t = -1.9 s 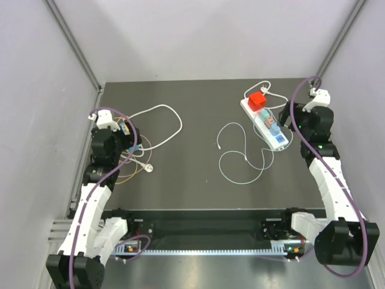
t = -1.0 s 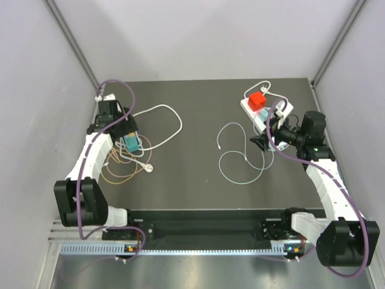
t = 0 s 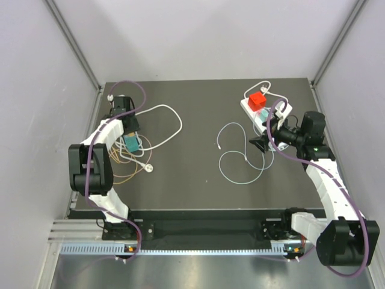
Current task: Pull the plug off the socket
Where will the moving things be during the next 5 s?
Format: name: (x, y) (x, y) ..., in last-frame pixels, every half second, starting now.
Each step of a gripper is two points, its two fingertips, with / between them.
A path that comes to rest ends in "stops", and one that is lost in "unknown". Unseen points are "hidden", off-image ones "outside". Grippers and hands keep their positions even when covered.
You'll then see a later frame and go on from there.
teal power strip: (129, 136) (130, 136) (161, 141) (180, 144) (188, 145) (188, 143) (197, 141) (199, 140) (203, 133) (205, 134) (206, 136)
yellow charger plug: (130, 131) (131, 131) (159, 137) (177, 140) (185, 142) (184, 141) (190, 136) (186, 119) (135, 68) (86, 27) (51, 14)
pink charger plug: hidden hidden (165, 128) (174, 130) (181, 132) (179, 131) (185, 131) (188, 131) (189, 125) (192, 126) (192, 128)
robot's left gripper: (124, 133)/(134, 130) (127, 133)/(132, 131) (153, 136)/(158, 134) (175, 143)/(179, 139) (182, 143)/(186, 140) (182, 143)/(186, 139) (187, 139)/(192, 136) (184, 124)/(190, 123) (132, 76)/(139, 74) (86, 32)/(94, 28) (62, 19)/(71, 13)
robot's right gripper: (249, 139)/(262, 124) (238, 146)/(248, 131) (206, 156)/(213, 148) (187, 149)/(197, 147) (187, 151)/(193, 150) (188, 148)/(193, 148) (198, 144)/(202, 144) (202, 142)/(206, 142) (207, 134)/(210, 134) (209, 134)/(212, 134) (210, 135)/(213, 135)

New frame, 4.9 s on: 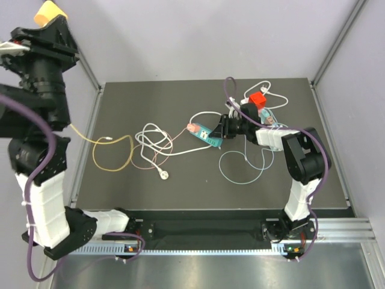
teal power strip: (206, 135) (205, 136) (205, 137) (206, 138) (206, 138) (206, 139) (205, 139) (204, 138) (204, 138) (204, 141) (207, 145)
yellow charger plug: (51, 14) hidden hidden (128, 110) (125, 113) (122, 116) hidden (122, 116) stops
pink charger plug: (192, 128) (192, 129) (192, 130) (192, 131) (192, 131) (192, 133) (191, 135) (189, 136) (189, 137) (191, 136) (194, 138)
robot's left gripper: (56, 21)/(64, 15) (92, 11)/(101, 7) (78, 39)/(84, 34) (114, 86)/(119, 83) (109, 110)/(120, 101) (128, 100)/(138, 91) (175, 132)/(180, 121) (187, 143)/(193, 130) (192, 138)/(194, 133) (194, 133)/(196, 129) (197, 138)/(200, 135)
robot's right gripper: (210, 135)/(213, 135) (210, 136)/(213, 136) (209, 137)/(212, 137) (210, 138)/(213, 138) (210, 138)/(213, 138) (210, 139)/(213, 138) (209, 140)/(211, 139) (208, 139)/(211, 137) (207, 139)/(210, 137) (202, 143)/(207, 138) (199, 147)/(202, 144)

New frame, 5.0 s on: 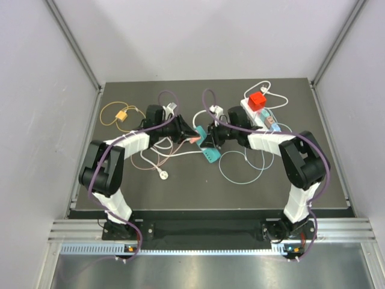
teal power strip: (207, 144) (216, 139) stops
pink charger plug: (194, 138) (189, 133) (153, 115) (127, 112) (120, 113) stops
robot's left gripper: (197, 138)/(200, 135) (196, 136)/(199, 133) (156, 115)/(160, 112) (117, 104)/(122, 101) (117, 111)/(121, 106) (114, 113)/(122, 102) (102, 102)/(112, 90) (130, 163)/(135, 149) (138, 167)/(139, 156) (139, 167)/(140, 159) (139, 164)/(139, 162)
robot's right gripper: (200, 146)/(202, 143) (211, 138)/(214, 137) stops

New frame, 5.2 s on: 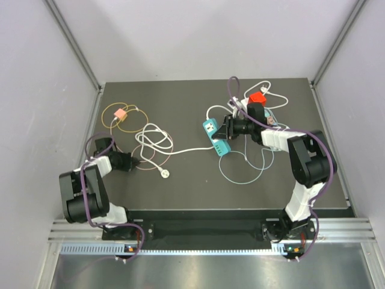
pink charger plug: (120, 114) (116, 127) (95, 152) (92, 106) (70, 108) (113, 110) (123, 109) (124, 111) stops
robot's left gripper: (139, 161)/(139, 161) (107, 140)/(107, 140) (79, 88)/(79, 88) (61, 55)/(61, 55) (44, 31)/(44, 31) (93, 70)/(93, 70) (105, 95)/(105, 95) (118, 124)/(120, 120) (109, 126)/(118, 111) (126, 150)/(132, 139) (153, 146)/(163, 139)

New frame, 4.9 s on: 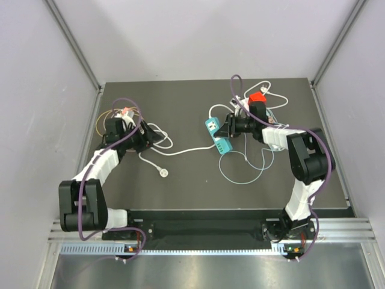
teal power strip: (218, 135) (202, 125) (169, 135) (165, 138) stops
white power strip with red cube adapter: (264, 124) (264, 124) (264, 124) (264, 124) (264, 124) (264, 124) (264, 124) (264, 124) (262, 125) (256, 128) (251, 130)
blue charger plug: (274, 129) hidden (274, 129) (274, 129) hidden (274, 129) (274, 129) (274, 129) (273, 130) (268, 131) (264, 133)
robot's left gripper: (153, 144)/(162, 138) (141, 143)/(153, 137) (133, 144)/(147, 137) (134, 148)/(150, 140) (144, 147)/(158, 139) (151, 146)/(163, 139) (152, 144)/(164, 139) (153, 145)/(165, 139) (155, 145)/(166, 140) (178, 149)/(186, 142) (202, 130)/(209, 122)
robot's right gripper: (214, 134)/(217, 134) (198, 124)/(200, 124) (164, 134)/(167, 135) (162, 135)/(172, 132) (197, 133)/(204, 119) (268, 120)/(283, 112) (279, 134)/(291, 130) (275, 132)/(285, 129) (272, 133)/(276, 131) (267, 135)/(271, 133) (263, 136)/(266, 134)

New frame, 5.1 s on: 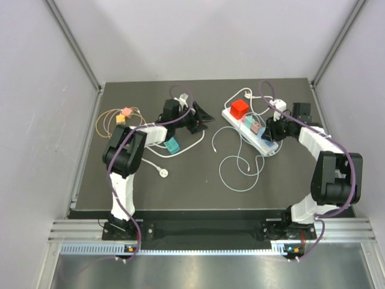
white power strip with red cube adapter: (250, 131) (246, 130) (245, 130) (244, 133) (240, 136) (238, 136) (237, 136) (233, 135) (226, 134) (221, 132) (217, 132)
blue charger plug: (263, 133) (259, 134) hidden (257, 136) (253, 137) (253, 137) (257, 138) (276, 120) (314, 78) (373, 33) hidden
robot's left gripper: (208, 127)/(215, 119) (212, 131)/(220, 124) (210, 133)/(219, 126) (212, 132)/(220, 124) (217, 129)/(224, 120) (225, 133)/(231, 127) (226, 130)/(231, 126) (219, 125)/(224, 122) (217, 124)/(222, 121) (213, 123)/(217, 120) (211, 123)/(215, 120)
robot's right gripper: (262, 137)/(266, 135) (257, 138)/(261, 136) (254, 135)/(257, 133) (254, 138)/(258, 136) (248, 140)/(251, 138) (247, 140)/(250, 139) (248, 140)/(251, 139) (262, 129)/(265, 129) (304, 80)/(309, 77) (382, 20)/outside outside

